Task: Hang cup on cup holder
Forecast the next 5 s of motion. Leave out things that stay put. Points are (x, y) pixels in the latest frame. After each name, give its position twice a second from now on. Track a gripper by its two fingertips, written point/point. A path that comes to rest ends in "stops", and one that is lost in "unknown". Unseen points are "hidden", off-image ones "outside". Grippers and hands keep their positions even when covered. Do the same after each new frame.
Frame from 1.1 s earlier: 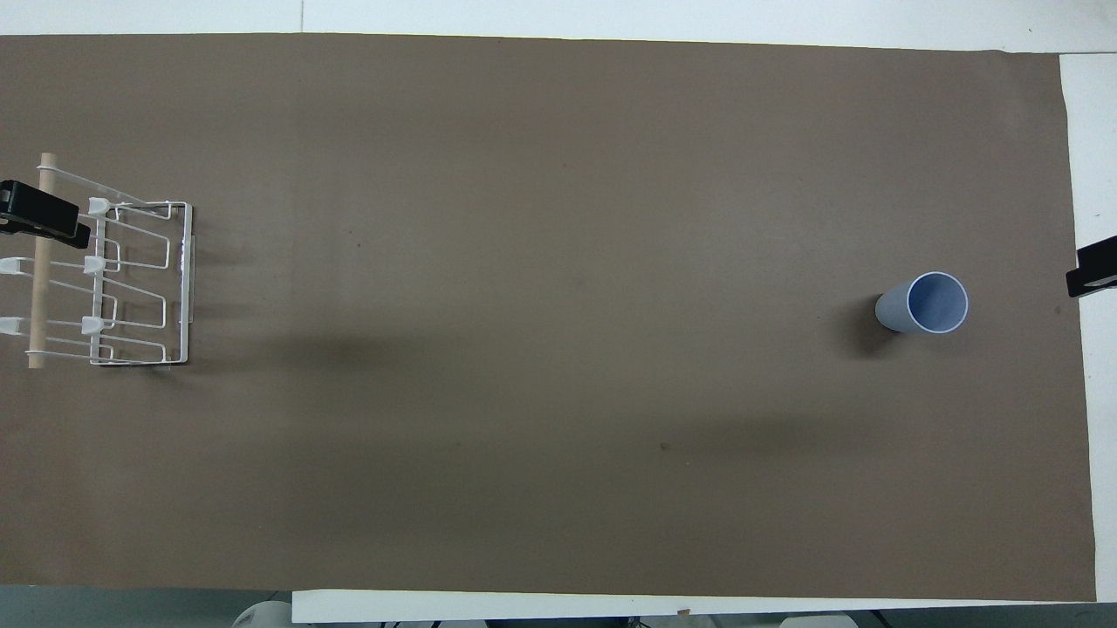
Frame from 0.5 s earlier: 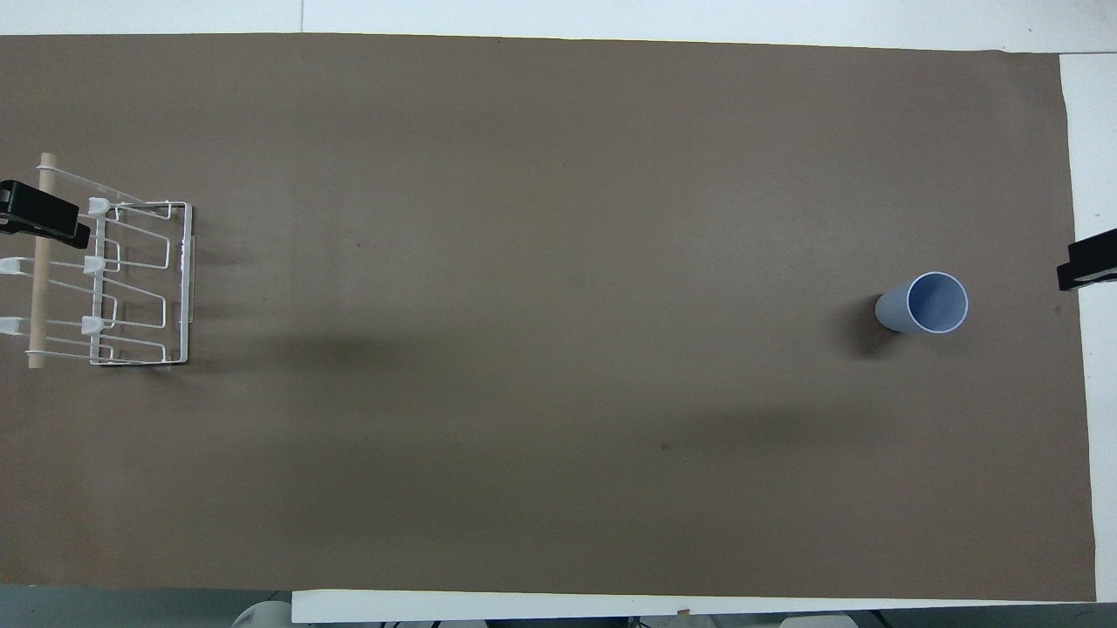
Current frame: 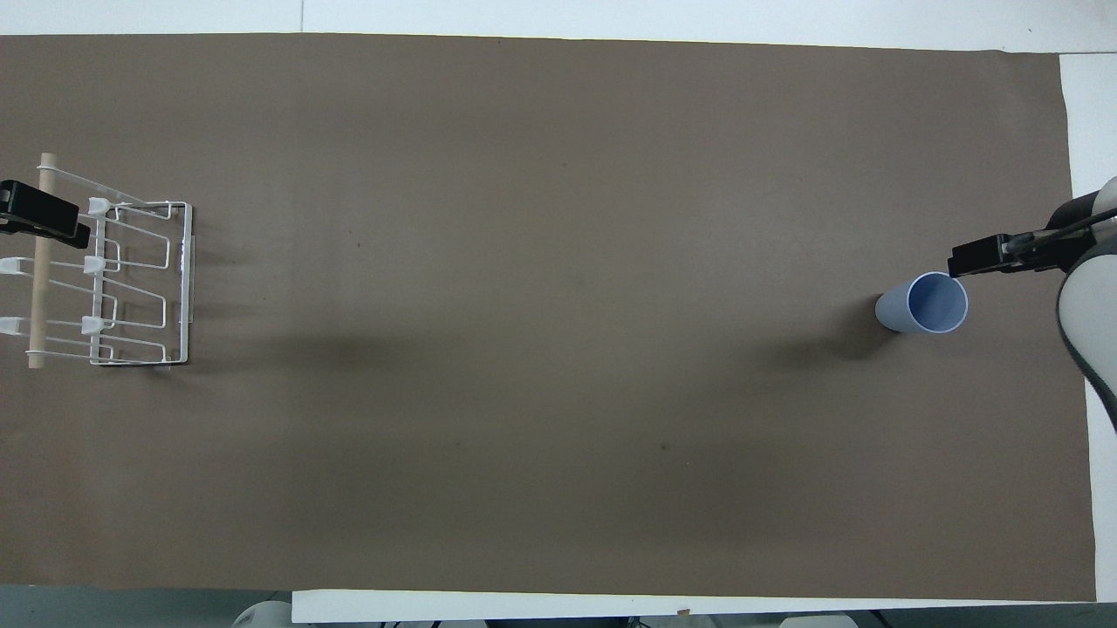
light blue cup: (922, 304) (922, 304) (920, 304) (891, 296) (769, 272) (570, 261) (418, 285) (381, 302) (379, 301) (378, 300) (360, 301)
robot's left gripper: (75, 236)/outside (75, 236)/outside (75, 236)/outside (75, 236)/outside (141, 245)/(54, 250) (281, 254)/(213, 317) (290, 244)/(263, 334) (281, 239)/(262, 329) (307, 238)/(288, 334) (374, 267)/(361, 358) (375, 277)/(367, 349)
robot's right gripper: (1029, 264)/(950, 271) (998, 287)/(939, 299) (955, 297)/(922, 304) (933, 298)/(930, 298) (790, 268)/(788, 269) (584, 273)/(582, 272) (424, 317)/(422, 315) (406, 328)/(404, 326) stops

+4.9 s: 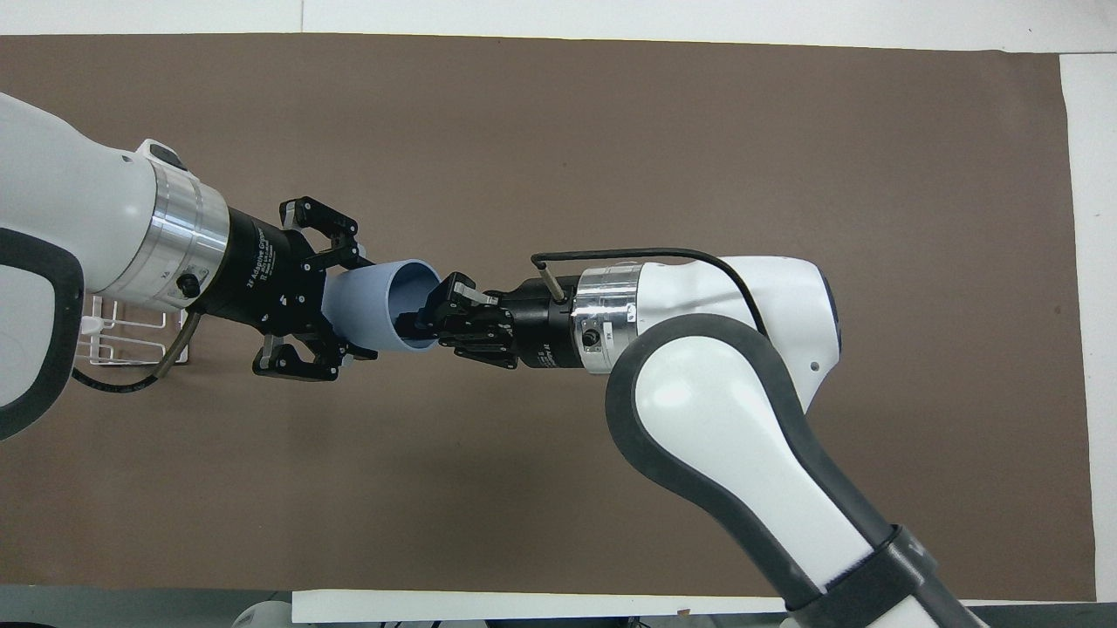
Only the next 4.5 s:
light blue cup: (375, 305) (303, 286) (219, 279) hidden (30, 150) (59, 178) (122, 209) hidden (131, 218) (131, 218)
robot's left gripper: (375, 276)/(367, 349) (328, 261)/(322, 332) (208, 246)/(191, 308) (93, 178)/(59, 231) (25, 128)/(7, 185) (39, 155)/(26, 212) (63, 137)/(49, 208) (16, 128)/outside (74, 222)/outside (85, 282)/outside
robot's right gripper: (402, 329)/(400, 327) (488, 290)/(453, 262) (756, 246)/(698, 224) (1027, 262)/(941, 249) outside/(1059, 288) outside/(1041, 288) stops

